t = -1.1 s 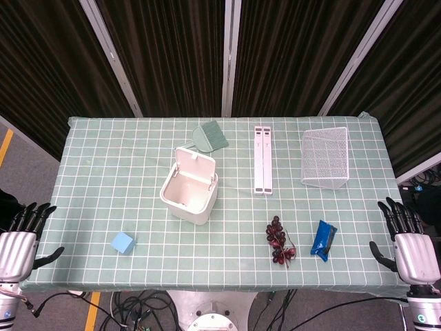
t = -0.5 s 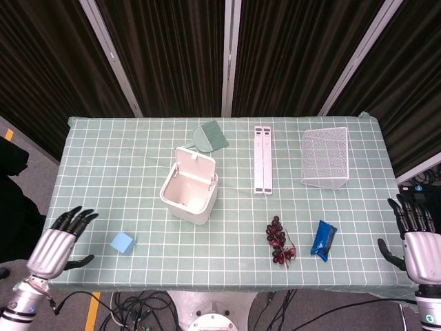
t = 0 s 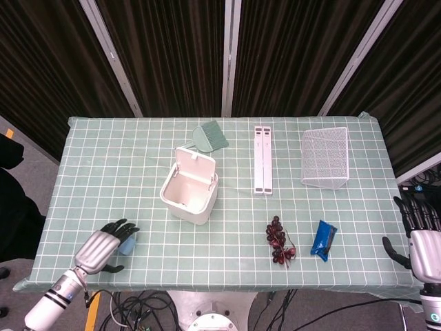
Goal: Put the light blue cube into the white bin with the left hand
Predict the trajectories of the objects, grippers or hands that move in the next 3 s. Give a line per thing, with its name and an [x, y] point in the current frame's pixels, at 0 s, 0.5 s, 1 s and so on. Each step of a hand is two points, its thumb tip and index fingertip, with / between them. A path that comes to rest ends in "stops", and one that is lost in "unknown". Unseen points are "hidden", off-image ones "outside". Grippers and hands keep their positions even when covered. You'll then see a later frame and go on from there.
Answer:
light blue cube: [123, 243] [123, 243] [125, 242] [104, 203] [157, 185] [184, 187] [189, 198]
left hand: [123, 267]/[139, 229] [121, 261]/[134, 226] [125, 252]/[130, 232] [107, 215]/[109, 192] [158, 197]/[164, 175] [175, 193]/[185, 161] [167, 197]/[181, 147]

